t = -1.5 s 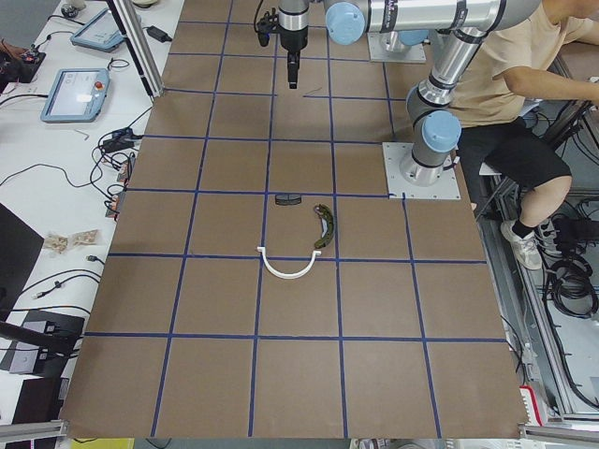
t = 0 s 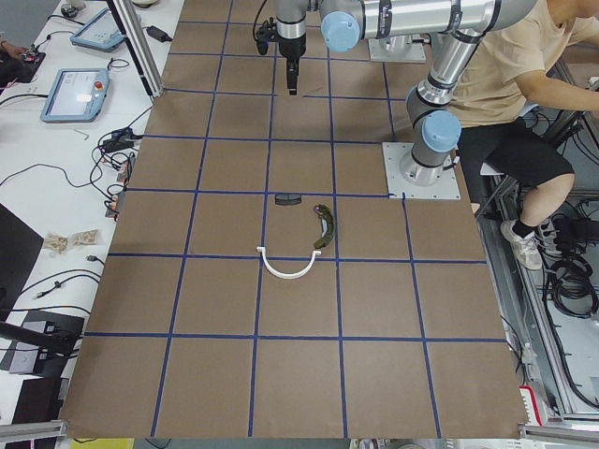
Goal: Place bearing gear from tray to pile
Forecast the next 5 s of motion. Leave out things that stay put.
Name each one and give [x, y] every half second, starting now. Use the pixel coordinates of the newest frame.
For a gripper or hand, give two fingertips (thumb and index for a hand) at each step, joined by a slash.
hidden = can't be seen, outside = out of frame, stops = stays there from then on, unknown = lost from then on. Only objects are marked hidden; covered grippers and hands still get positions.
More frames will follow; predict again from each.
robot's left gripper: [293, 95]/[295, 76] [292, 97]/[294, 77] [292, 97]/[295, 77] [292, 97]/[295, 77] [292, 99]/[295, 80] [292, 100]/[294, 81] [291, 101]/[293, 82] [291, 103]/[293, 84] [285, 108]/[287, 89] stops
robot's right gripper: outside outside outside outside outside outside outside outside outside [280, 12]/[280, 9] [287, 52]/[287, 48]

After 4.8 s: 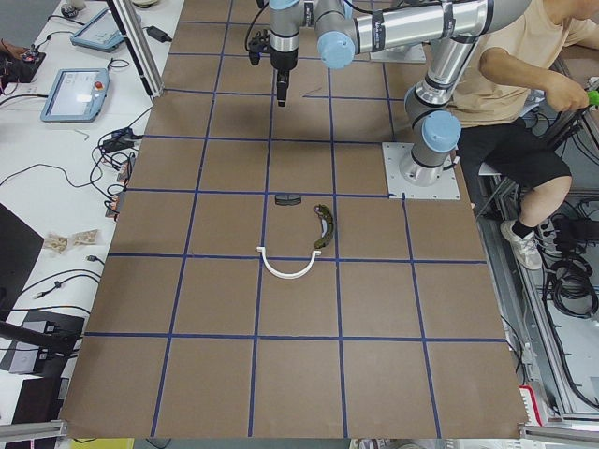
small black bearing gear: hidden hidden hidden [295, 97] [295, 97] [295, 97] [295, 97] [295, 97] [295, 97] [289, 97] [277, 117]
robot's left gripper: [282, 106]/[284, 87] [281, 107]/[283, 88] [282, 109]/[284, 90] [285, 112]/[286, 94] [289, 101]/[290, 84] [291, 97]/[295, 81] [289, 103]/[294, 88] [290, 107]/[295, 93] [291, 106]/[294, 97] [288, 102]/[290, 98] [269, 107]/[270, 103]
robot's right gripper: [284, 37]/[284, 34] [293, 76]/[293, 73] [297, 91]/[298, 87] [284, 69]/[285, 57] [274, 17]/[274, 3] outside outside outside outside stops

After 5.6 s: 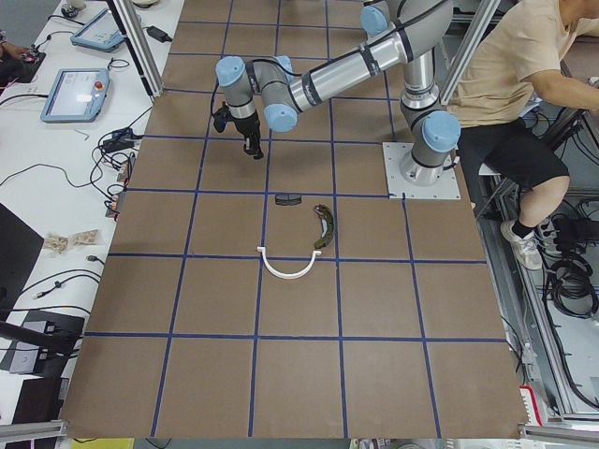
small black bearing gear: [259, 155] [271, 180] [282, 204] [289, 216] stops
hand on the left: outside outside [597, 124]/[596, 138] [572, 131]/[570, 144] [524, 145]/[520, 155] [480, 157]/[473, 166] [485, 157]/[480, 165] [490, 157]/[485, 166] [493, 158]/[487, 171] [496, 163]/[489, 175] [496, 166]/[490, 178]
hand on the right: outside outside outside outside outside [491, 127]/[492, 134] [490, 151]/[488, 161] [491, 165]/[486, 177] [493, 166]/[488, 179] [495, 168]/[490, 180] [496, 171]/[492, 182]
robot's left gripper: [258, 160]/[259, 155] [265, 198]/[266, 192] [281, 216]/[282, 210] [289, 220]/[290, 215] [285, 222]/[287, 206] [264, 203]/[268, 181] [253, 160]/[258, 139] [254, 134]/[259, 115] [258, 112]/[263, 95] [264, 103]/[270, 87] [273, 106]/[278, 91]
robot's right gripper: outside outside outside [272, 32]/[271, 29] [288, 73]/[288, 70] [287, 94]/[288, 91] [279, 90]/[280, 82] [272, 49]/[274, 36] [280, 2]/outside outside outside

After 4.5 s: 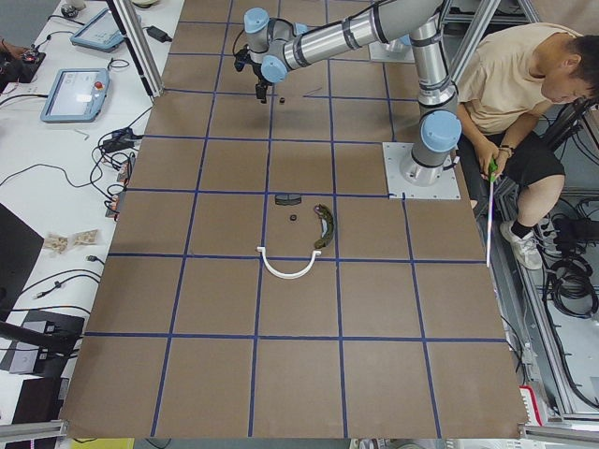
small black bearing gear: [282, 100] [282, 100] [282, 100] [277, 105] [267, 114] [258, 124] [255, 158] [265, 203] [280, 222] [285, 222] [289, 223]
hand on the left: [496, 163]/[490, 175] [496, 166]/[490, 178] [496, 170]/[490, 181] [496, 171]/[491, 183] [497, 172]/[491, 183] [498, 173]/[491, 184] [499, 174]/[492, 186] [499, 176]/[493, 188] stops
robot's left gripper: [265, 104]/[270, 87] [273, 106]/[278, 91] [277, 107]/[282, 94] [279, 106]/[282, 99] [277, 103]/[279, 99] [262, 116]/[263, 111] [251, 162]/[252, 157] [267, 212]/[269, 206] [282, 222]/[283, 215] [285, 222]/[287, 216] [289, 224]/[290, 217]

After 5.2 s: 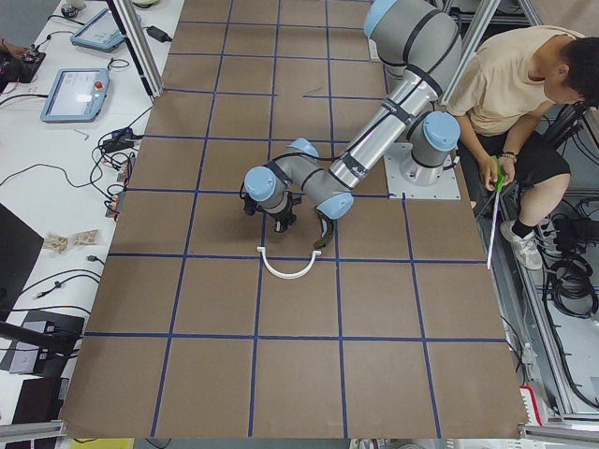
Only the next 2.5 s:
hand on the right: [501, 173]/[502, 184] [505, 173]/[507, 185] [508, 173]/[513, 185] [508, 178]/[512, 188] [509, 176]/[514, 185] [510, 174]/[516, 182]
robot's left gripper: [290, 223]/[291, 217] [292, 226]/[293, 220] [286, 228]/[289, 213] [263, 189]/[266, 165] [260, 126]/[266, 105] [278, 89]/[284, 70]

